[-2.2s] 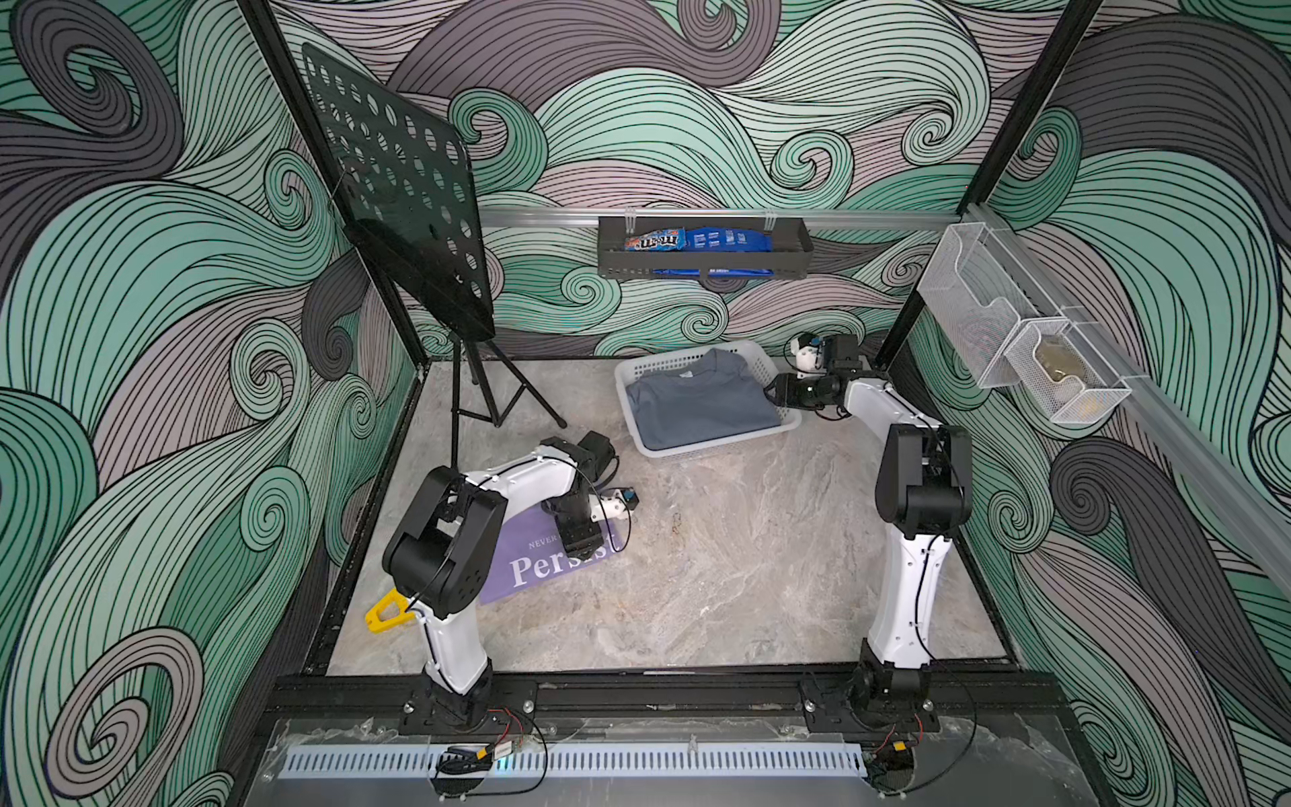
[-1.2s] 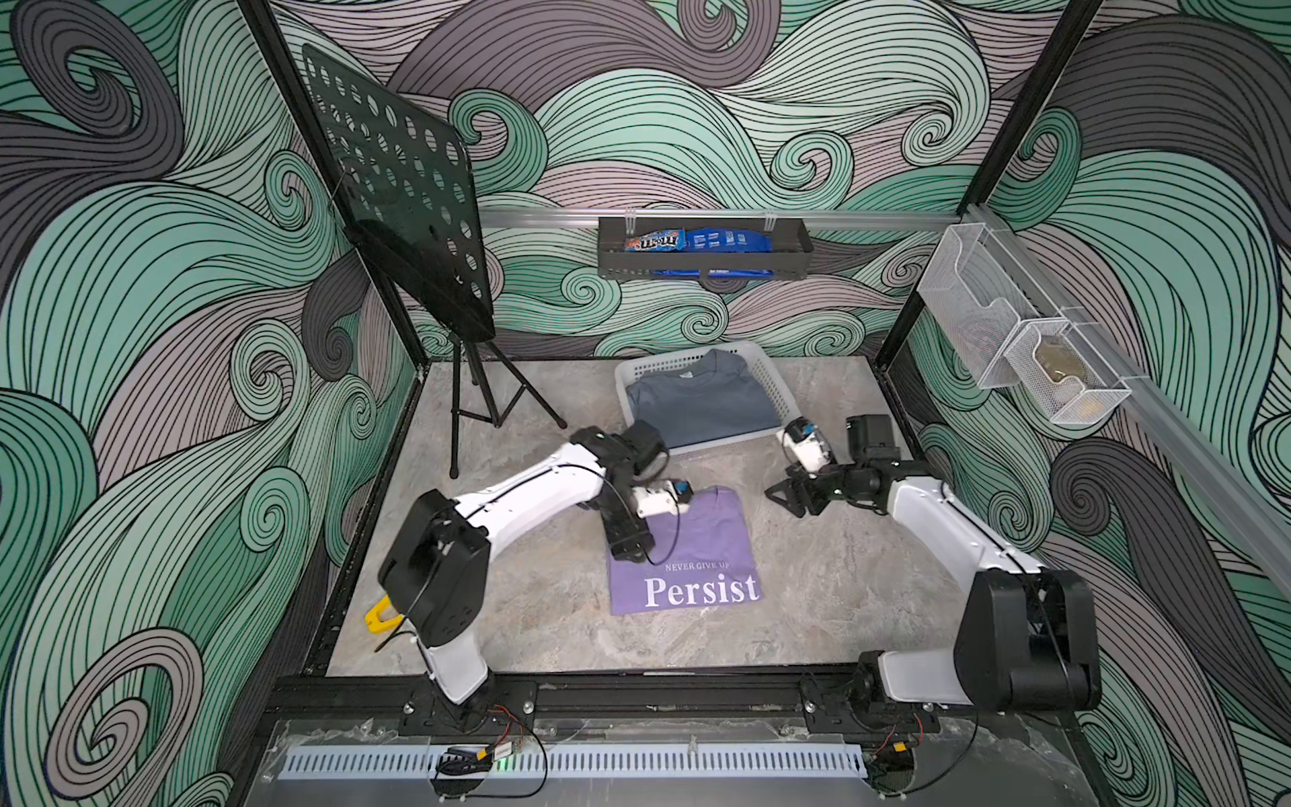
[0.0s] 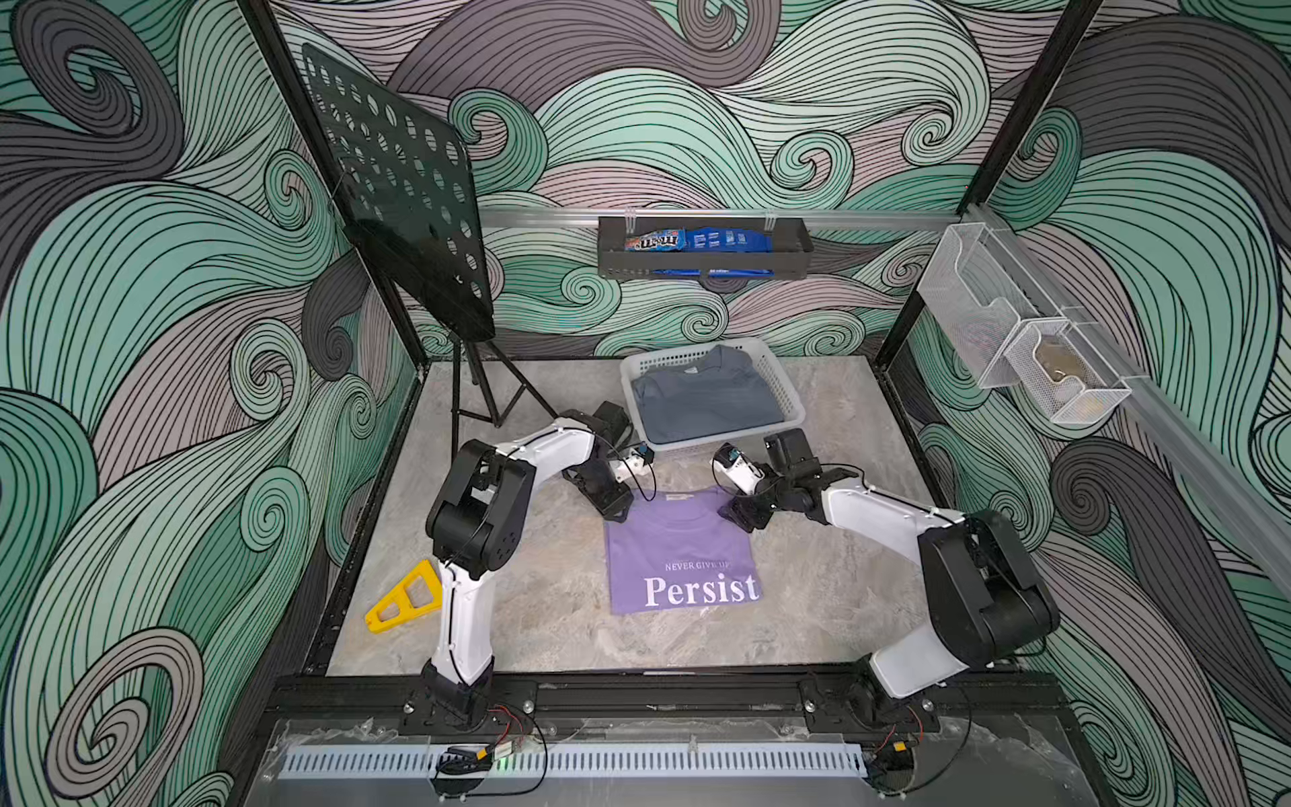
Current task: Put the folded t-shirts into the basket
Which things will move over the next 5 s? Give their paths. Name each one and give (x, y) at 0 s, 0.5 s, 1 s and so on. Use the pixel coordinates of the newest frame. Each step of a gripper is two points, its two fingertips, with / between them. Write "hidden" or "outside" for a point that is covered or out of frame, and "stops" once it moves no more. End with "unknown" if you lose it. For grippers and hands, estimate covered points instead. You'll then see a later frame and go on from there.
purple folded t-shirt: (682, 551) (682, 551) (682, 551) (682, 551) (682, 551) (682, 551) (689, 517) (707, 435) (724, 370) (724, 378) (722, 385)
robot's left gripper: (608, 505)/(623, 521) (616, 517)/(619, 521) (615, 518)/(619, 521) (615, 518)/(618, 522) (615, 519)/(618, 522) (613, 522)/(616, 525) (619, 511)/(621, 515) (644, 424)/(647, 428) (672, 360)/(675, 363) (671, 368)/(675, 372) (669, 378)/(673, 381)
robot's right gripper: (720, 513)/(738, 486) (717, 508)/(734, 483) (713, 516)/(730, 492) (714, 515)/(734, 488) (713, 516)/(730, 493) (714, 508)/(716, 506) (721, 480)/(723, 476) (759, 381)/(762, 377) (769, 325)/(773, 323) (766, 336)/(770, 334) (768, 348)/(772, 346)

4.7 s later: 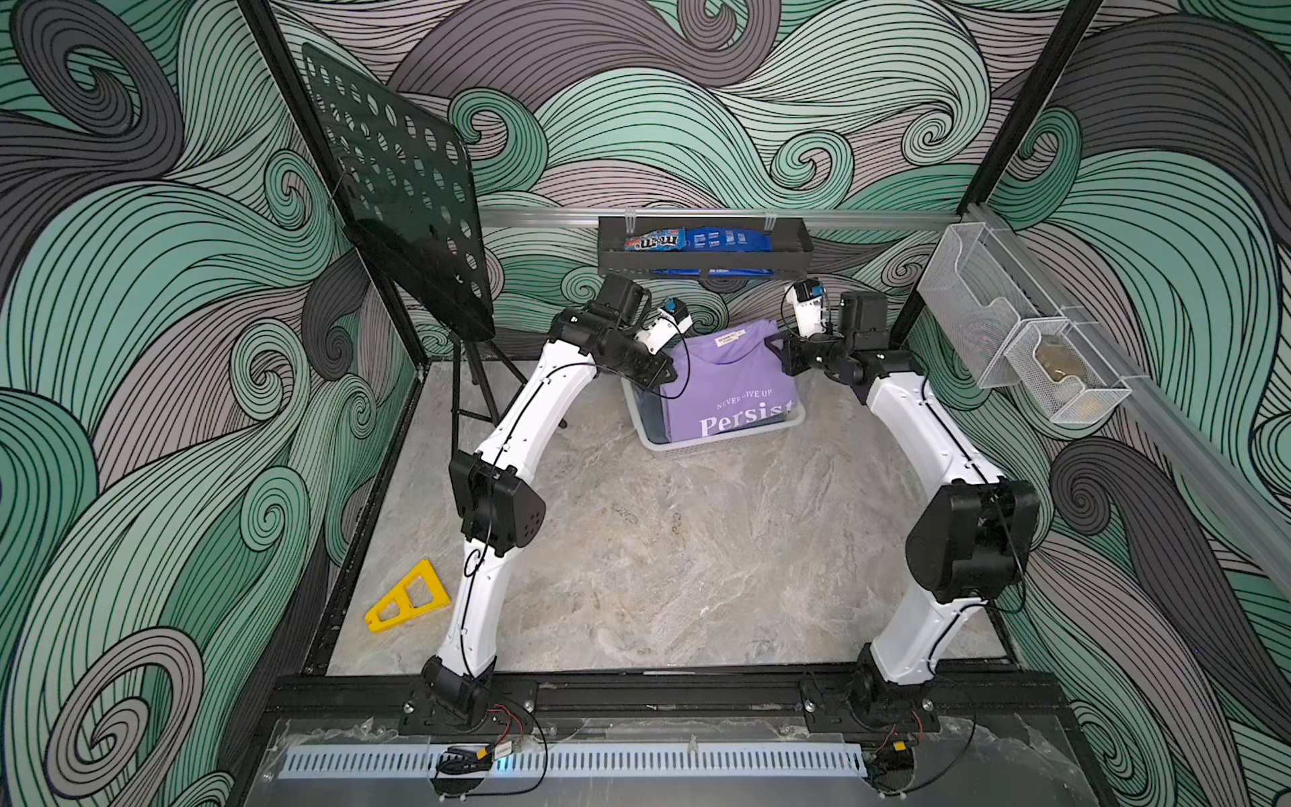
robot's left gripper: (670, 374)/(674, 377) (667, 375)/(671, 377) (656, 371)/(659, 374) (630, 353)/(650, 374) (611, 371)/(636, 397) (540, 458)/(573, 499) (469, 464)/(519, 481) (476, 476)/(526, 480) (485, 472)/(532, 474) (482, 463)/(530, 464) (482, 462)/(529, 462)
robot's right gripper: (768, 340)/(772, 339) (767, 350)/(771, 349) (757, 357)/(762, 355) (745, 349)/(765, 342) (731, 370)/(752, 357) (764, 407)/(805, 379) (802, 438)/(854, 418) (783, 459)/(831, 446) (772, 469)/(818, 456) (776, 463)/(823, 453) (781, 463)/(826, 451)

